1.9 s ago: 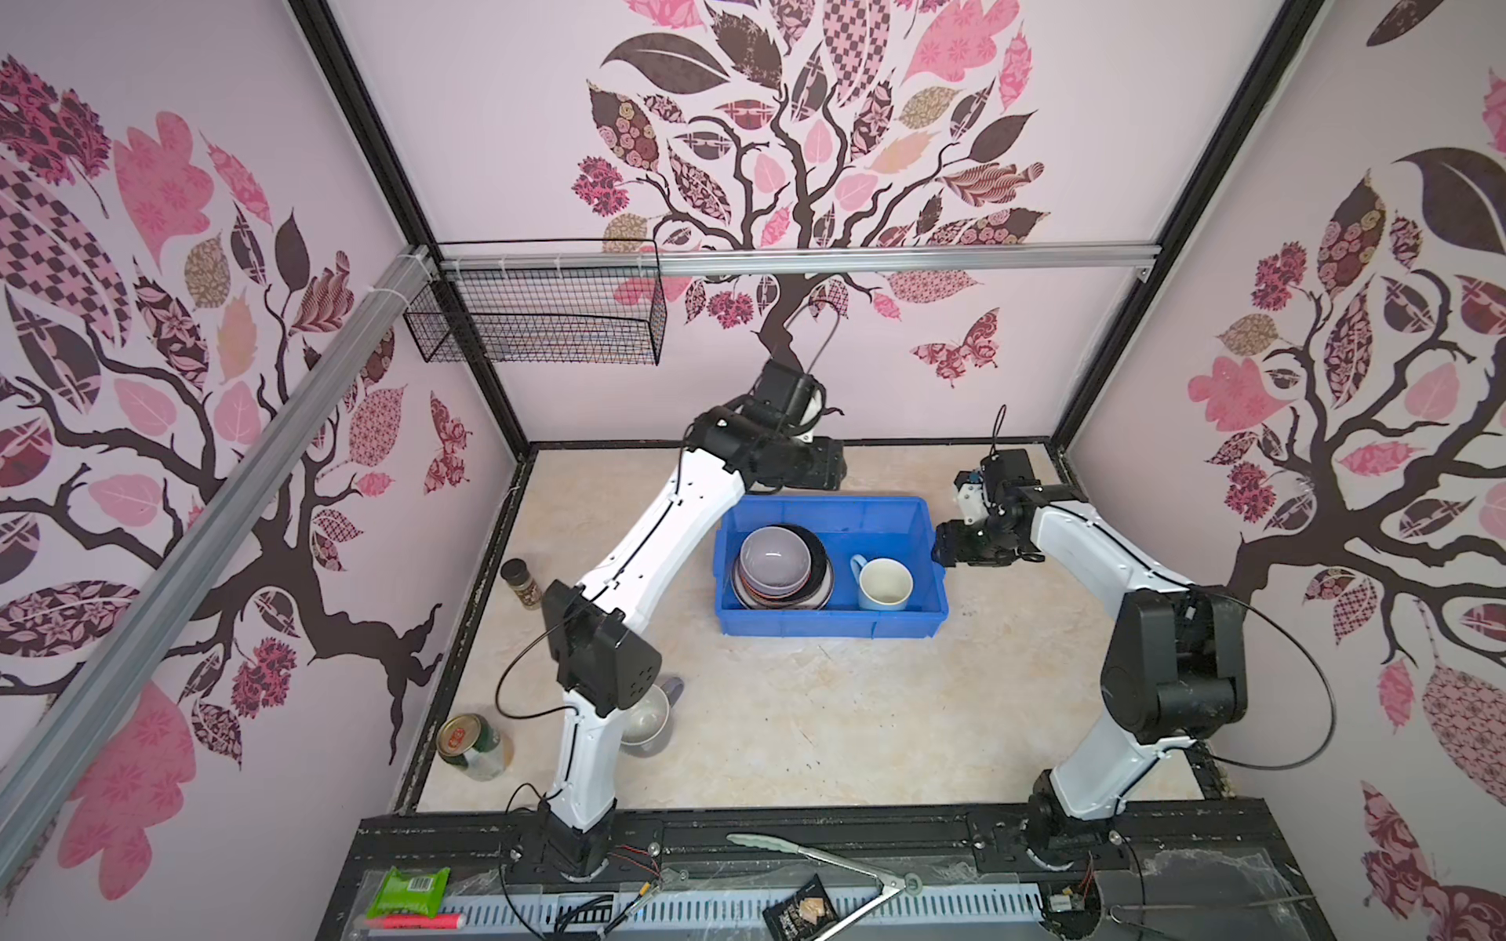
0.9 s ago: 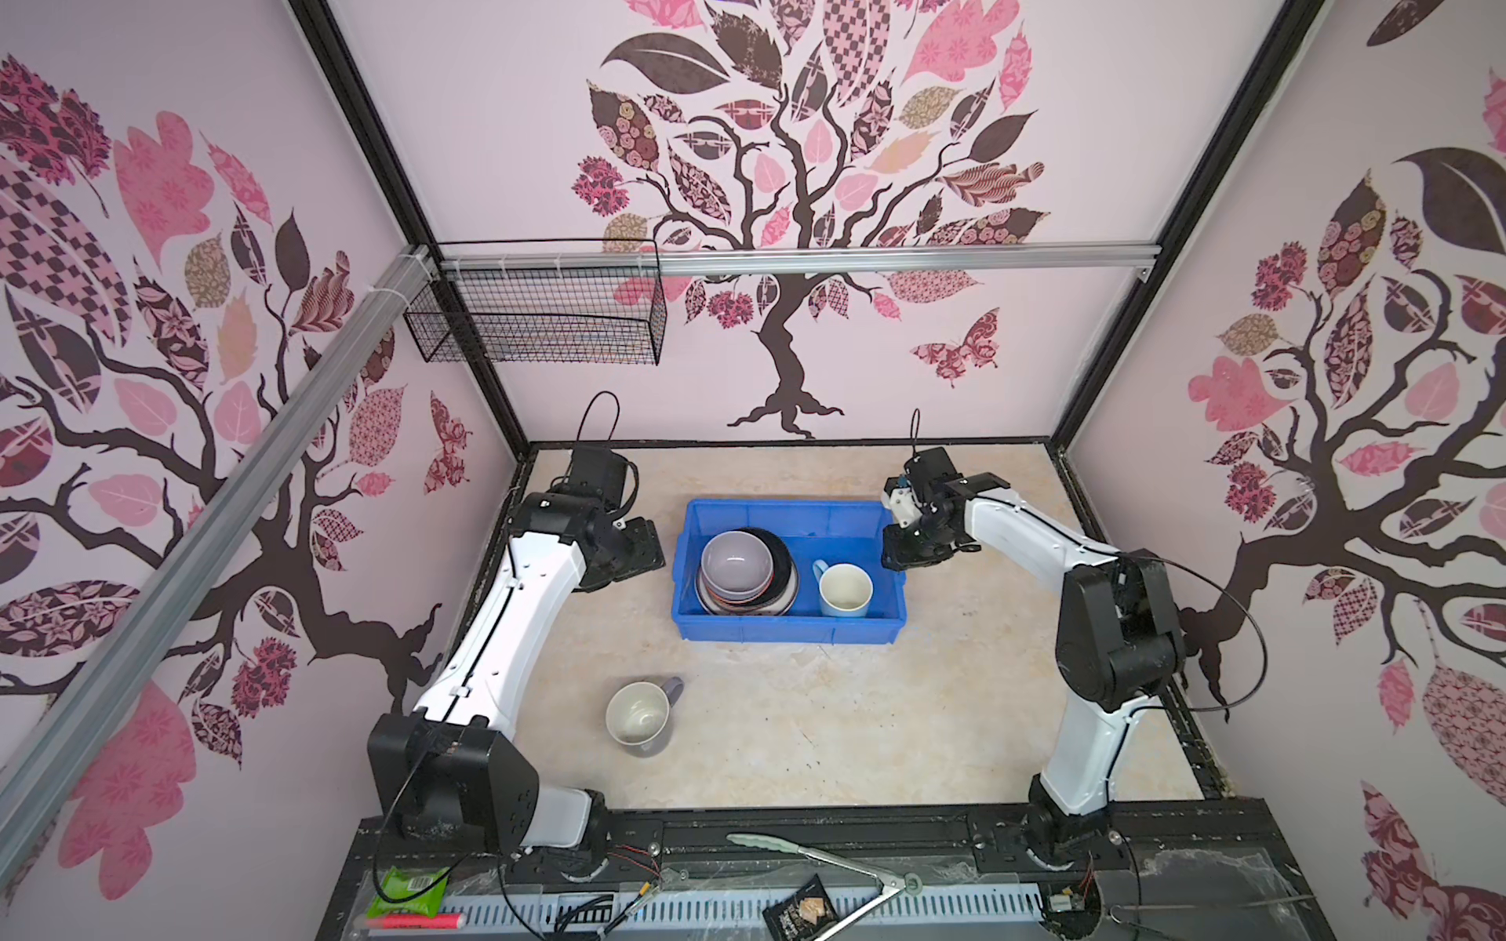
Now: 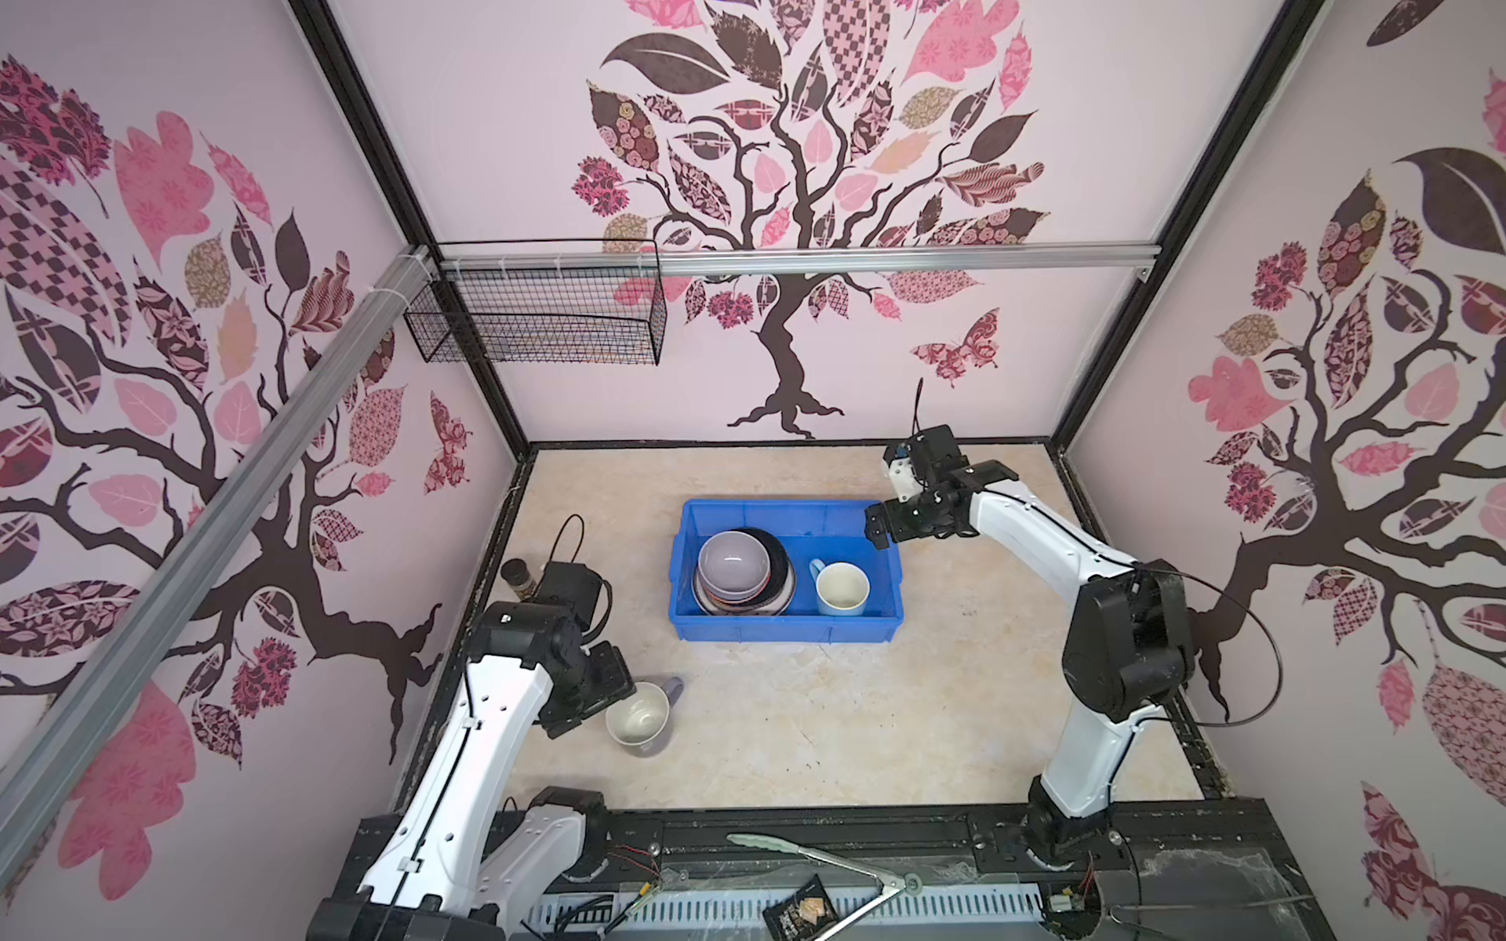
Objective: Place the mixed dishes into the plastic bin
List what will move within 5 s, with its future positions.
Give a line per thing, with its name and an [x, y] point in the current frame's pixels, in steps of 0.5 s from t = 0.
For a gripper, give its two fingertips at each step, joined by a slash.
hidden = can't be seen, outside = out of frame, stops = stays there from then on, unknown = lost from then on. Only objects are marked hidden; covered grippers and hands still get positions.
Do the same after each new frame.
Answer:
lavender mug: [642, 718] [642, 718] [648, 714] [648, 682] [684, 597] [734, 496] [807, 503] [814, 522] [819, 529] stops
left gripper: [617, 675]/[631, 694] [622, 707]/[638, 703] [625, 720]/[638, 709] [622, 695]/[636, 683] [659, 610]/[673, 598] [711, 508]/[725, 496] [781, 510]/[795, 501] [793, 527]/[807, 520] stops
right gripper: [868, 529]/[878, 548] [874, 526]/[883, 546] [891, 532]/[900, 551] [898, 531]/[906, 551] [903, 525]/[910, 547] [908, 520]/[915, 541] [920, 520]/[925, 541] stops

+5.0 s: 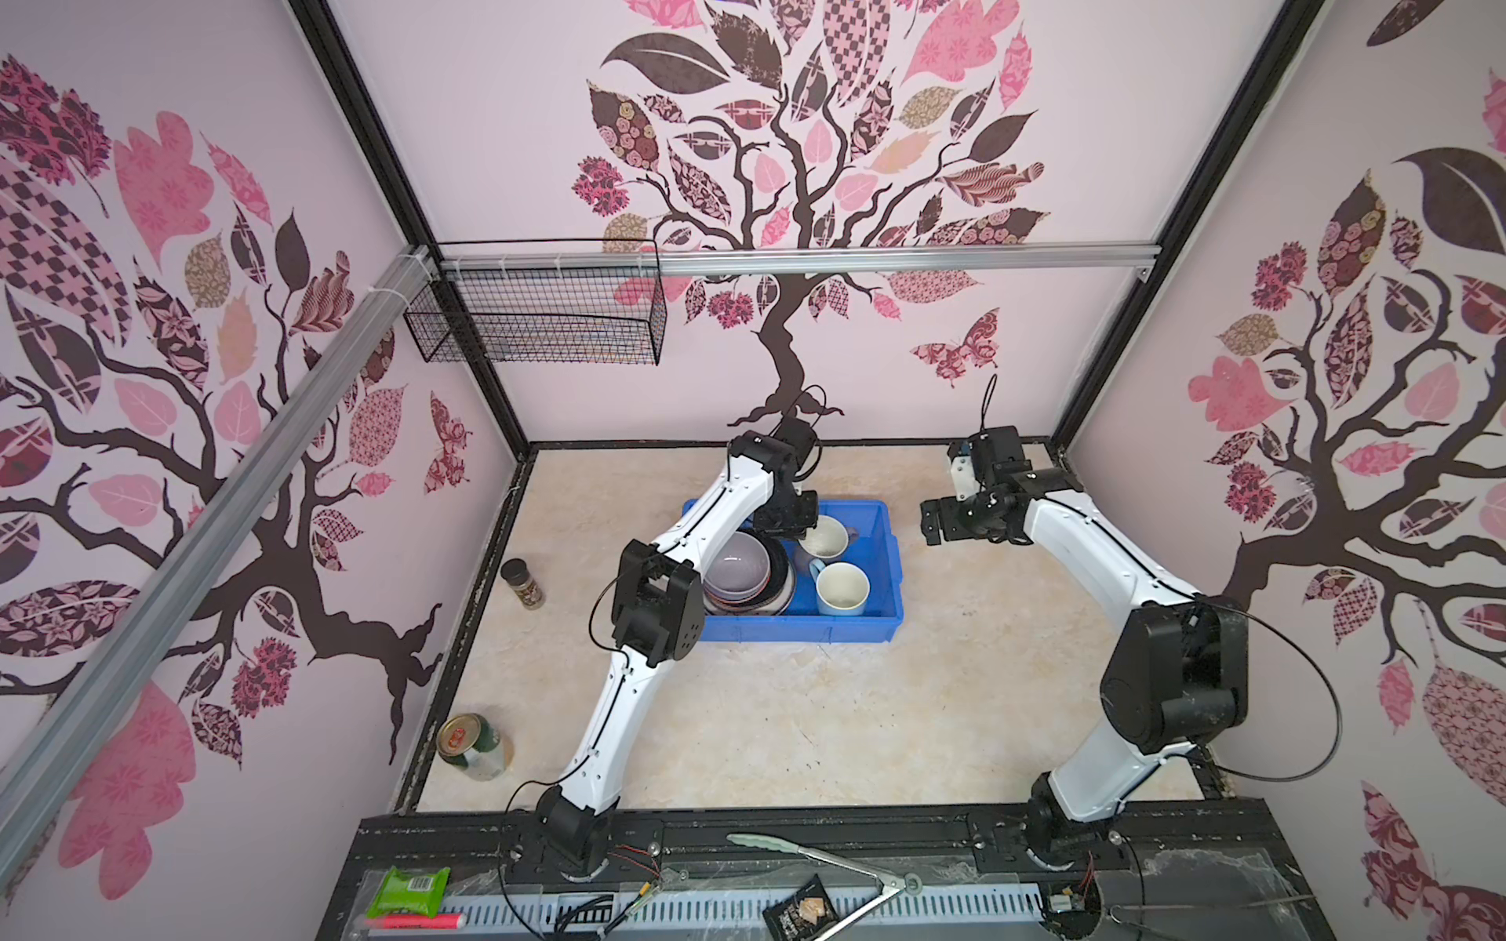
left gripper: [798, 534]/[812, 527] [798, 536]/[817, 529] [807, 522]/[826, 520] [680, 473]/[690, 486] [650, 491]/[656, 510] [672, 518]/[676, 536] [696, 533]/[697, 550] [712, 545]/[712, 561] [710, 550]/[709, 567] [708, 555]/[707, 572] [667, 541]/[671, 560]

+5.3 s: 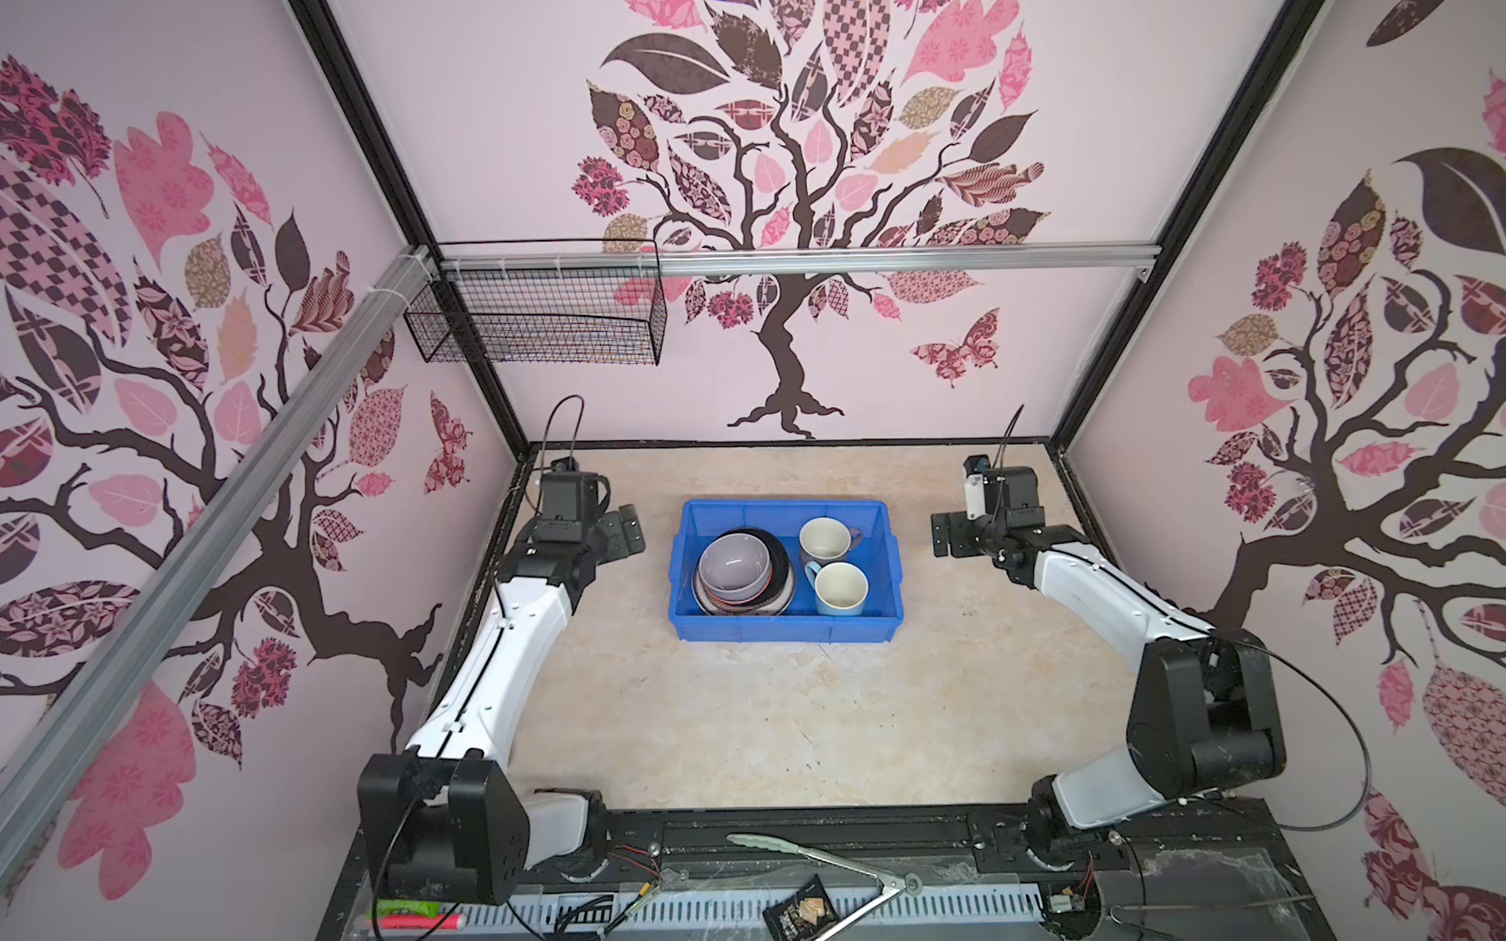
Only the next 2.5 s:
left gripper: [635, 529]/[642, 550] [611, 569]/[618, 588] [623, 576]/[630, 599] [633, 576]/[638, 600] stops
right gripper: [934, 532]/[937, 558] [930, 569]/[934, 593] [932, 578]/[936, 606] [945, 581]/[948, 611] stops

